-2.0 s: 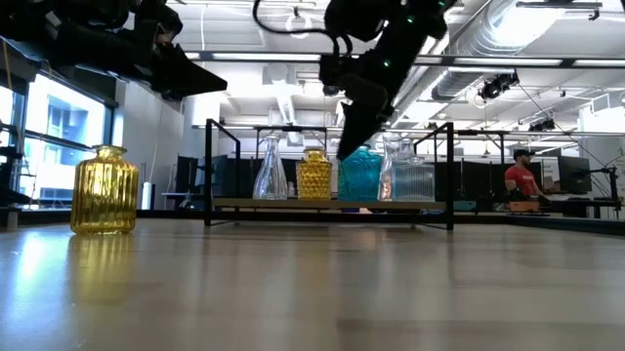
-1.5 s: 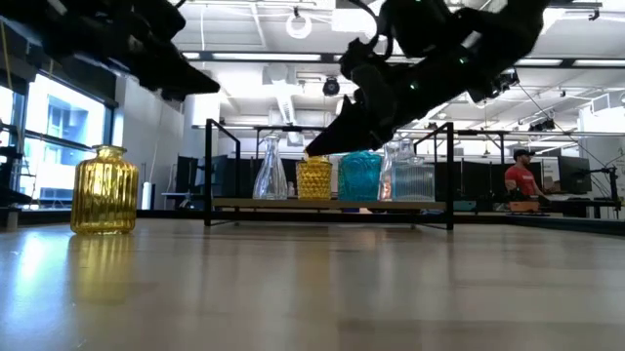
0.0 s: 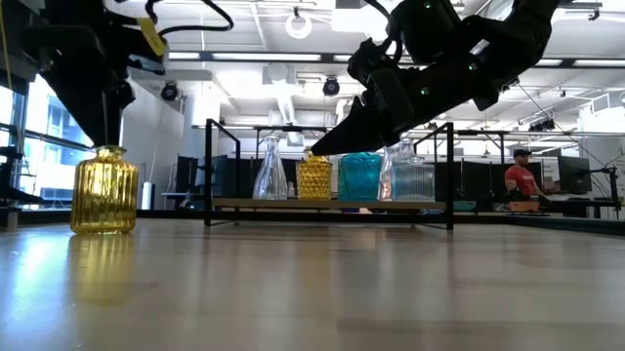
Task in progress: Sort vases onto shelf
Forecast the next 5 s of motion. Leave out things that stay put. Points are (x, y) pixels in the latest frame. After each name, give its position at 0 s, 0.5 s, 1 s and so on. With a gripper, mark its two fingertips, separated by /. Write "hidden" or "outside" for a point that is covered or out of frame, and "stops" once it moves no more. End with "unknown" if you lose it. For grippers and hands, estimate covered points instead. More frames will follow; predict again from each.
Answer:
yellow ribbed glass vase: (104, 191) (162, 171) (220, 151) (276, 139) (305, 161) (310, 173) stops
robot's left gripper: (116, 150)/(104, 146) (116, 158)/(109, 157) (176, 132)/(175, 128) (273, 113)/(275, 111) (302, 140)/(306, 139) (305, 147)/(310, 146) (306, 147)/(311, 146) (313, 143)/(318, 143) (305, 111)/(308, 110) (292, 155)/(293, 155) (299, 153)/(300, 153)
robot's right gripper: (313, 152)/(313, 152) (312, 151)/(312, 151) (326, 147)/(326, 147) (365, 116)/(365, 116) (368, 107)/(368, 107) (367, 105)/(367, 105) (367, 105)/(367, 105) (367, 105)/(367, 105) (366, 105)/(366, 105) (364, 101)/(364, 101) (363, 99)/(363, 99)

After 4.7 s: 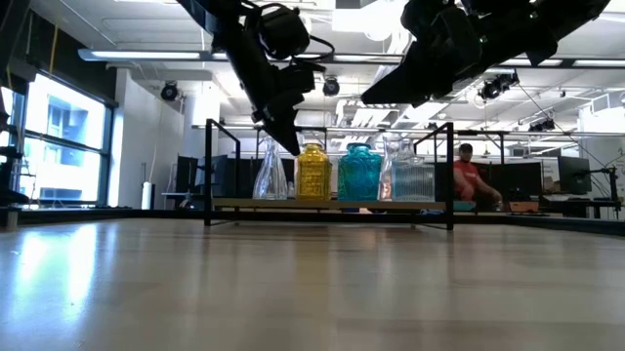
clear ribbed glass vase: hidden hidden hidden hidden hidden hidden hidden hidden (118, 117) (244, 122) (258, 142)
robot's left gripper: (296, 153)/(297, 154) (303, 151)/(303, 151) (304, 101)/(304, 100) (168, 43)/(167, 40) outside outside outside outside (162, 63)/(161, 62) (249, 86)/(249, 86) (256, 113)/(256, 113)
robot's right gripper: (363, 99)/(363, 99) (363, 99)/(363, 99) (363, 98)/(363, 98) (359, 89)/(359, 89) (358, 80)/(358, 80) stops

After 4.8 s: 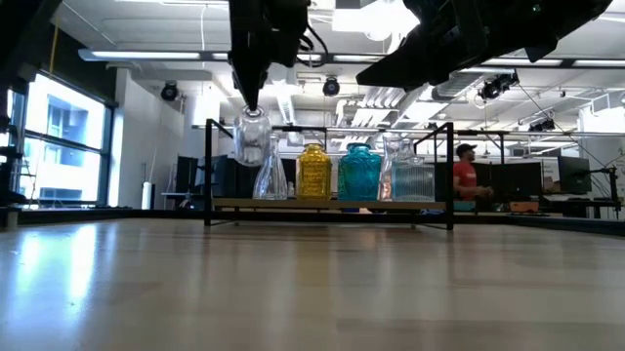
clear ribbed glass vase: (252, 137) (267, 149) (262, 134) (262, 156) (262, 177) (262, 189) (262, 196) (264, 208) stops
robot's left gripper: (251, 109)/(251, 109) (265, 120)/(265, 120) (260, 104)/(260, 103) (266, 116)/(266, 116) (260, 150)/(260, 150) (260, 153)/(260, 153) (260, 162)/(260, 159) (255, 165)/(255, 165) (273, 146)/(273, 146) (232, 154)/(232, 154) (210, 178)/(210, 178)
robot's right gripper: (359, 79)/(359, 79) (359, 80)/(359, 80) (359, 80)/(359, 80) (360, 83)/(360, 83) (360, 82)/(360, 82) (360, 82)/(360, 82) (360, 82)/(360, 82) (360, 82)/(360, 82) (359, 88)/(359, 88) (317, 139)/(318, 138) (277, 198)/(285, 184)

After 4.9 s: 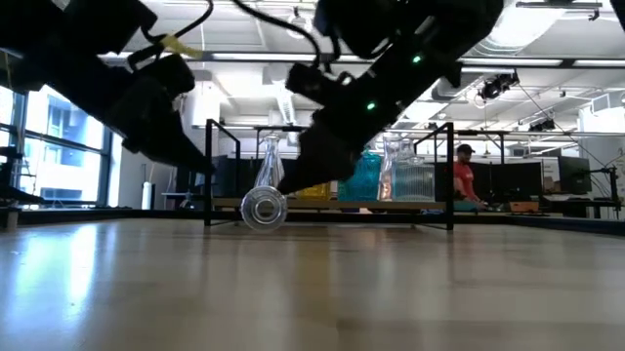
clear ribbed glass vase: (264, 208) (264, 208) (269, 208) (286, 209) (296, 209) (295, 209) (295, 209) (295, 209) (285, 209) stops
robot's left gripper: (216, 171)/(216, 171) (198, 189)/(198, 189) (194, 188)/(194, 188) (199, 182)/(199, 182) (199, 182)/(199, 182) (199, 181)/(199, 181) (199, 181)/(199, 181) (199, 181)/(199, 181) (199, 181)/(199, 181) (202, 180)/(202, 180) (225, 177)/(225, 177)
robot's right gripper: (281, 190)/(289, 178) (267, 221)/(267, 194) (267, 211)/(270, 187) (275, 191)/(298, 192) (294, 197)/(317, 200) (314, 217)/(336, 217) (296, 185)/(309, 169) (293, 203)/(303, 185) (291, 210)/(302, 194) (308, 212)/(312, 196) (325, 227)/(326, 225)

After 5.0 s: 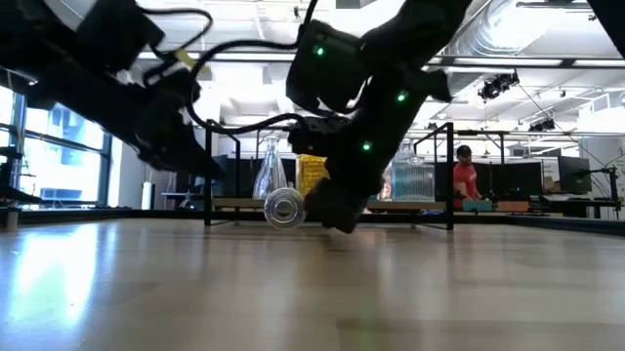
clear ribbed glass vase: (285, 209) (285, 209) (282, 206) (268, 207) (256, 208) (241, 208) (233, 208) (229, 208) (230, 208) (245, 209) (245, 209)
robot's left gripper: (225, 177)/(225, 177) (249, 216)/(249, 216) (264, 208)/(264, 208) (269, 169)/(269, 169) (263, 181)/(263, 181) (210, 172)/(210, 172) (191, 194)/(193, 192) (196, 202)/(198, 198) (199, 203)/(200, 199) (210, 212)/(210, 210) (208, 215)/(208, 215)
robot's right gripper: (325, 227)/(326, 225) (311, 228)/(311, 228) (299, 224)/(299, 224) (295, 203)/(295, 203) (294, 204)/(294, 204) (291, 174)/(291, 174) (287, 175)/(295, 176) (287, 175)/(295, 176) (286, 174)/(294, 175) (283, 172)/(291, 175) (282, 186)/(290, 191)

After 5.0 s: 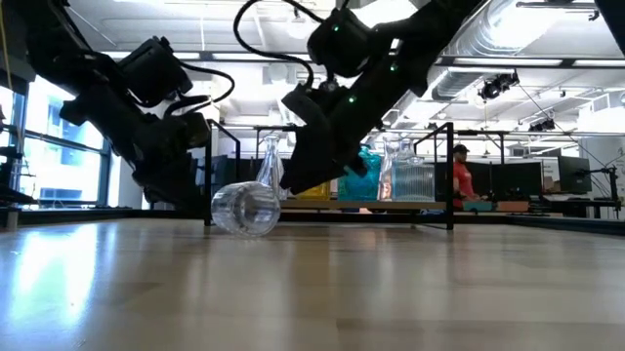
clear ribbed glass vase: (245, 209) (246, 209) (245, 209) (245, 209) (249, 209) (261, 209) (281, 210) (306, 210) (331, 211) (343, 211) (350, 212)
robot's left gripper: (208, 215)/(208, 215) (217, 198)/(217, 198) (217, 191)/(217, 191) (219, 185)/(219, 185) (215, 203)/(215, 203) (231, 200)/(231, 200) (202, 197)/(202, 197) (179, 207)/(179, 207) stops
robot's right gripper: (282, 186)/(290, 191) (260, 155)/(272, 166) (255, 147)/(275, 159) (246, 161)/(268, 175) (246, 161)/(267, 174) (253, 168)/(275, 182) (243, 174)/(265, 190) (239, 204)/(267, 217) (264, 221)/(288, 230) (274, 223)/(280, 226) (293, 180)/(311, 189)

